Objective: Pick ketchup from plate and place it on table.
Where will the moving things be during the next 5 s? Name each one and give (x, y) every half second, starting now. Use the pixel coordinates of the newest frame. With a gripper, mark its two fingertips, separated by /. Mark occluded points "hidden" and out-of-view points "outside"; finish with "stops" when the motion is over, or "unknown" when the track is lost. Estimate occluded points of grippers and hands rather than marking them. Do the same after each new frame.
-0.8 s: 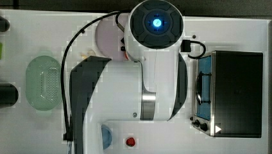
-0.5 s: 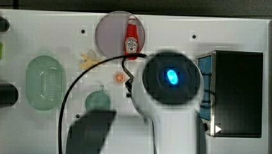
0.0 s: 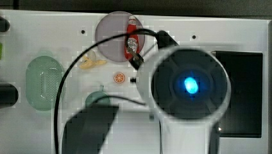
red ketchup bottle: (132, 38) hidden hidden hidden hidden hidden hidden hidden hidden hidden (158, 55)
gripper: (163, 90)/(140, 67) (145, 72)/(126, 60) (141, 64)/(122, 58) (144, 48)/(125, 44) (142, 49)/(125, 48) (141, 46)/(125, 46) (138, 43)/(126, 42) (138, 42)/(126, 41) (135, 39)/(120, 37) (153, 41)/(134, 38) (165, 74)/(149, 69)

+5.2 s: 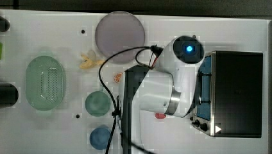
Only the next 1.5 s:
gripper: (163, 85)/(148, 80) (156, 92)/(143, 88) (156, 91)/(143, 87) (157, 89)/(139, 83)

